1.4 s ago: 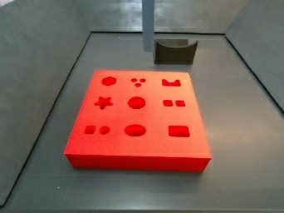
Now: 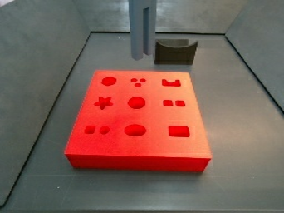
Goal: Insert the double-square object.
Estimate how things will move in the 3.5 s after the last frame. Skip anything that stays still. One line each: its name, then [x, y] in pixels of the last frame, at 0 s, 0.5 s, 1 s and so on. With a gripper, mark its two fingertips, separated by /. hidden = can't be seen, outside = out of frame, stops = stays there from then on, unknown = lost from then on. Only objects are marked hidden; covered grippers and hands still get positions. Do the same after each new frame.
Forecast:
blue-gray double-square peg: [142, 2] [142, 4] [155, 4] [177, 17] [188, 35] [186, 53] [184, 65] [181, 76]
gripper: outside outside outside outside [196, 10]/[193, 3] [188, 49]/[187, 38] [186, 57]/[183, 45] [188, 68]/[185, 57]

